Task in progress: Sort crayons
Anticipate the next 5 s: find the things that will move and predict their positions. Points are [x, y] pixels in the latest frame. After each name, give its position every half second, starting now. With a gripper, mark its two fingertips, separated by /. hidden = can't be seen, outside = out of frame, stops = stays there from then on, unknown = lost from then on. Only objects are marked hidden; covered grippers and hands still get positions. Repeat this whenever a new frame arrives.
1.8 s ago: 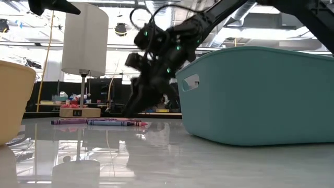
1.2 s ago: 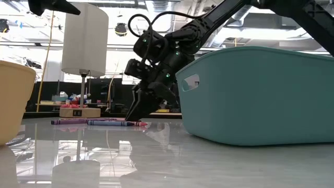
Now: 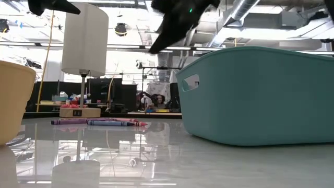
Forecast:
pink crayon: [156, 51] [207, 14] hidden hidden hidden hidden hidden hidden hidden hidden hidden
blue crayon: [111, 123] [111, 123] [111, 123] [111, 123] [111, 123] [111, 123] [111, 123] [111, 123] [112, 123] [119, 123] [124, 123]
robot's right gripper: [147, 56]/[147, 57] [209, 8]/[209, 8] [255, 50]/[255, 50] [251, 111]/[251, 111] [250, 121]/[248, 120] [243, 90]/[232, 93] [165, 21]/[164, 25] [142, 41]/[144, 44] [113, 84]/[116, 84] [97, 118]/[101, 115] [101, 112]/[105, 110]

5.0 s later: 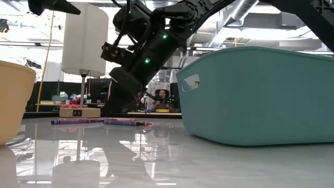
blue crayon: [124, 123] [136, 123] [142, 122] [142, 124] hidden hidden hidden hidden hidden hidden hidden
red crayon: [132, 123] [138, 123] [145, 122] [145, 122] [150, 109] [156, 93] [174, 71] [226, 34] hidden hidden hidden
robot's right gripper: [101, 112]/[105, 110] [119, 102]/[122, 101] [142, 106]/[144, 104] [140, 115]/[142, 113] [142, 126]/[144, 124] [142, 122]/[142, 122] [165, 70]/[165, 70] [231, 39]/[231, 39] [255, 72]/[255, 72] [252, 88]/[252, 88] [254, 108]/[253, 107]

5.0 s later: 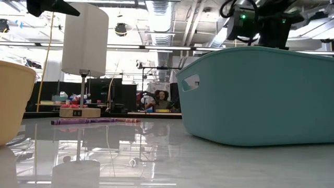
robot's left gripper: [81, 10]/outside [81, 10]/outside [81, 10]/outside [82, 12]/outside [81, 18]/[84, 1] [81, 18]/[83, 1] [81, 18]/[83, 2] [80, 19]/[83, 2] stops
robot's right gripper: [254, 108]/[253, 107] [243, 90]/[241, 88] outside/[249, 1] outside outside outside outside outside outside outside outside

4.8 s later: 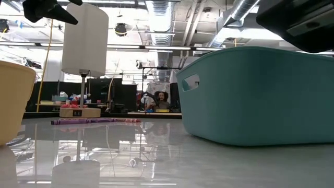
blue crayon: hidden hidden hidden [222, 22] hidden hidden hidden [197, 9] hidden hidden hidden
robot's right gripper: outside outside outside outside outside outside outside [208, 16]/[208, 16] [246, 54]/[246, 54] [264, 86]/[264, 86] [259, 109]/[259, 109]

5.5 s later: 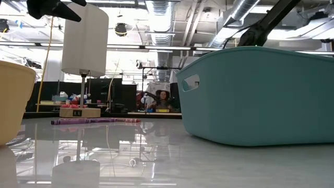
magenta crayon: [98, 120] [98, 120] [98, 120] [98, 120] [98, 120] [98, 120] [98, 120] [98, 120] [98, 120] [99, 119] [108, 103]
orange-red crayon: [76, 120] [76, 120] [76, 120] [76, 120] [76, 120] [76, 120] [76, 120] [76, 120] [71, 119] [60, 119] [53, 119]
robot's right gripper: [260, 120]/[261, 119] [239, 85]/[241, 85] [187, 53]/[188, 54] [145, 70]/[147, 71] [114, 89]/[116, 87] [105, 97]/[106, 94] [105, 116]/[106, 113] [109, 122]/[110, 119] [114, 125]/[114, 124] [113, 125]/[113, 124] [116, 104]/[116, 104]

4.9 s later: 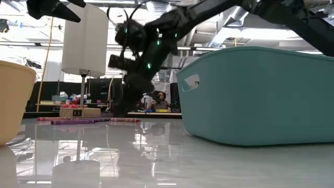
purple crayon: [74, 122] [80, 123] [84, 124] [88, 124] stops
magenta crayon: [104, 115] [123, 54] [136, 33] [149, 12] [156, 3] [164, 7] [185, 22] [188, 24] [190, 26] [189, 28] [188, 28]
orange-red crayon: [54, 119] [51, 119] [51, 119] [52, 119] [52, 119] [54, 119] [58, 119] [58, 119] [59, 119] [63, 119] [66, 119]
robot's left gripper: [82, 18]/[85, 3] [76, 50]/[83, 46] [54, 69]/[54, 69] [30, 87]/[30, 87] [34, 97]/[34, 97] [45, 119]/[45, 119] [56, 121]/[56, 121] [65, 97]/[65, 97] [47, 112]/[47, 112] [66, 120]/[66, 120] [69, 88]/[69, 88]
robot's right gripper: [114, 115]/[114, 115] [134, 58]/[134, 58] [158, 15]/[158, 15] [168, 8]/[168, 8] [173, 7]/[172, 8] [175, 8]/[175, 8] [199, 21]/[199, 21] [200, 20]/[200, 20] [205, 27]/[205, 27] [201, 27]/[201, 27] [202, 29]/[202, 29]

